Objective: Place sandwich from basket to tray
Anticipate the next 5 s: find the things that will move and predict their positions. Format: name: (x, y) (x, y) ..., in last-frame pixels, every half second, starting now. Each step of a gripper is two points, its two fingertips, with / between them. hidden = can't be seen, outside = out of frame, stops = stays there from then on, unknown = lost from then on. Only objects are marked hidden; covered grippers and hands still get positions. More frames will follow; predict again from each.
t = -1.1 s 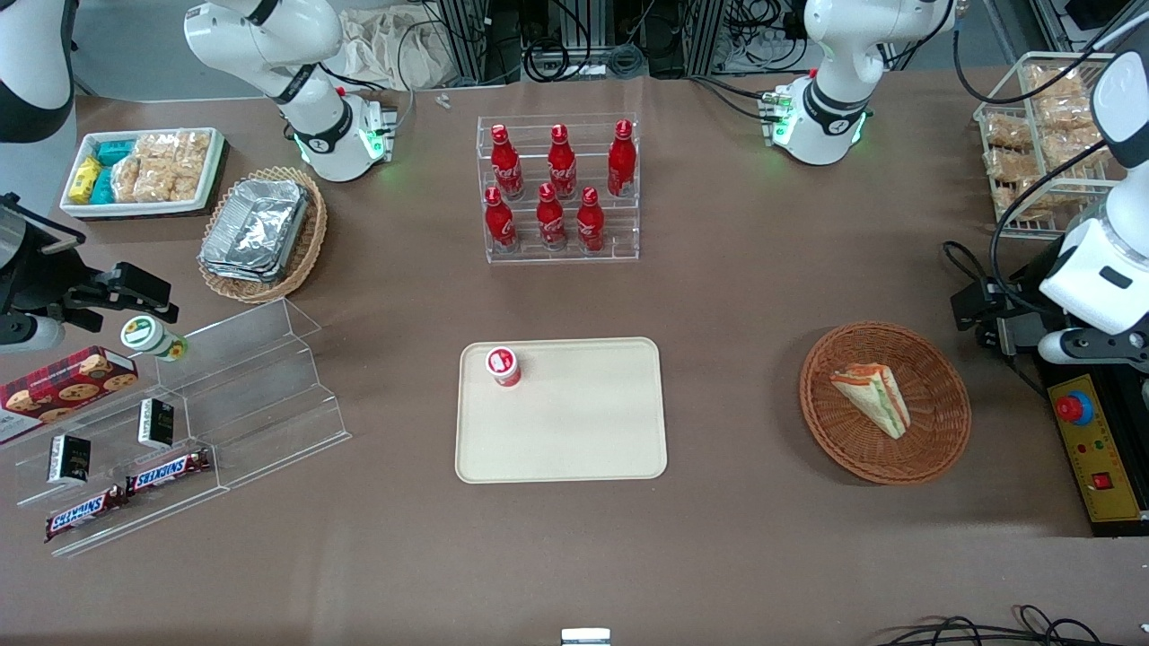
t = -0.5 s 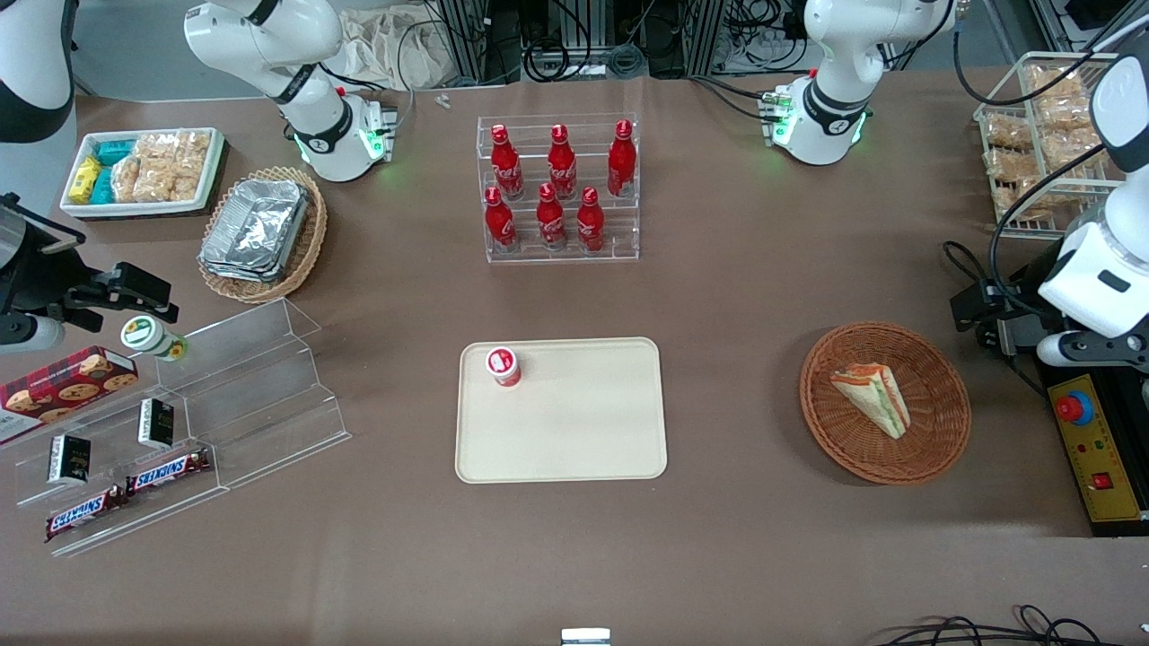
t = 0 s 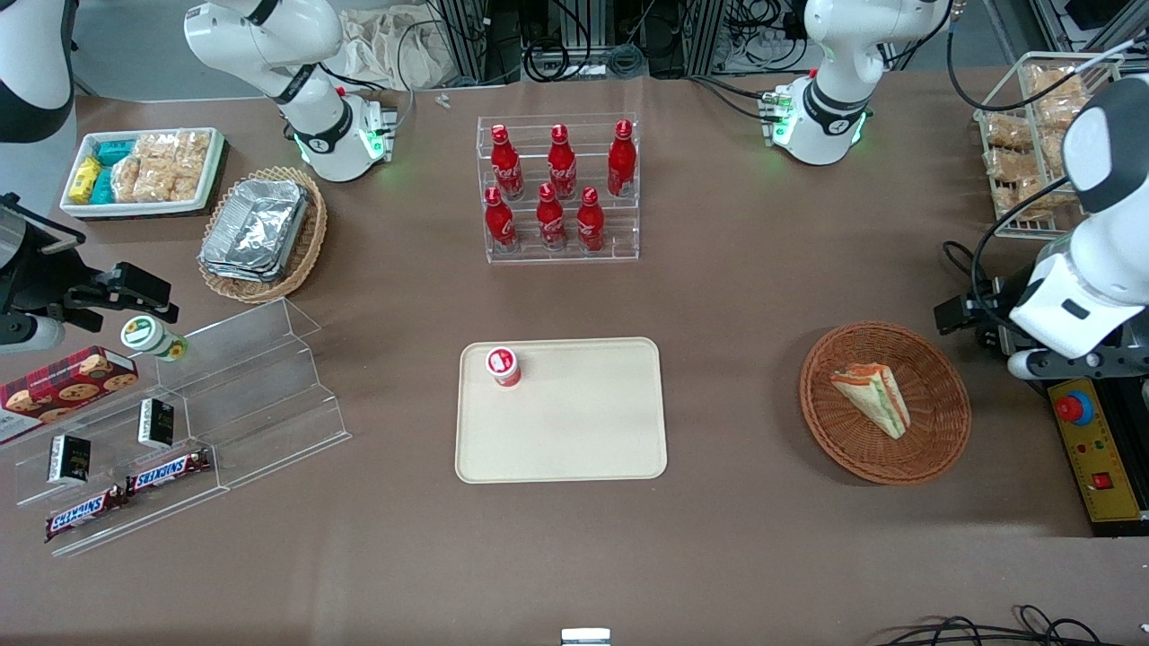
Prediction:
wrapped triangular sandwich: (873, 397) (873, 397) (873, 397) (873, 397) (873, 397) (873, 397) (884, 386) (888, 352) (874, 327) hidden (643, 364)
gripper: (941, 331)/(1011, 327) (905, 350)/(965, 345) (880, 378)/(930, 363) (867, 396)/(912, 376) (862, 403)/(904, 382) (867, 404)/(897, 387) (881, 396)/(889, 391) (915, 347)/(925, 342) (834, 327)/(844, 325) (736, 317)/(746, 317) (647, 338)/(656, 339)

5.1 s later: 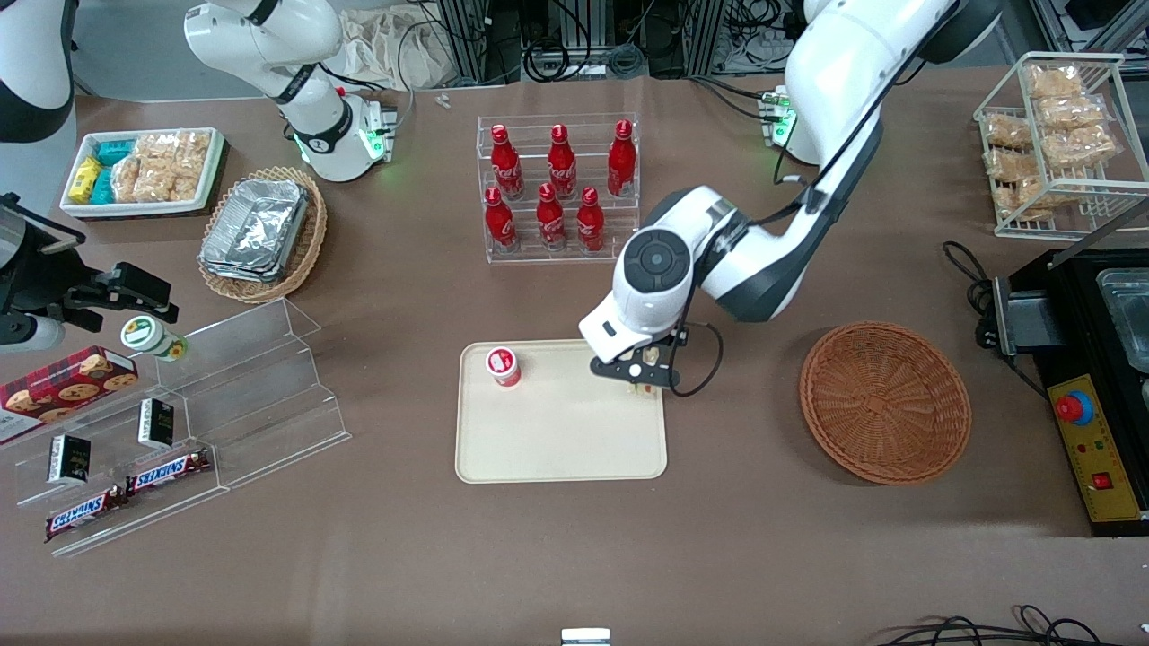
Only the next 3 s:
wrapped triangular sandwich: (643, 364) (636, 393) (634, 406) stops
gripper: (634, 347)/(643, 348) (630, 383)/(637, 384) (628, 399)/(645, 401) (655, 360)/(708, 365) (780, 327)/(849, 337) (879, 303)/(956, 305) (926, 294)/(1005, 291)

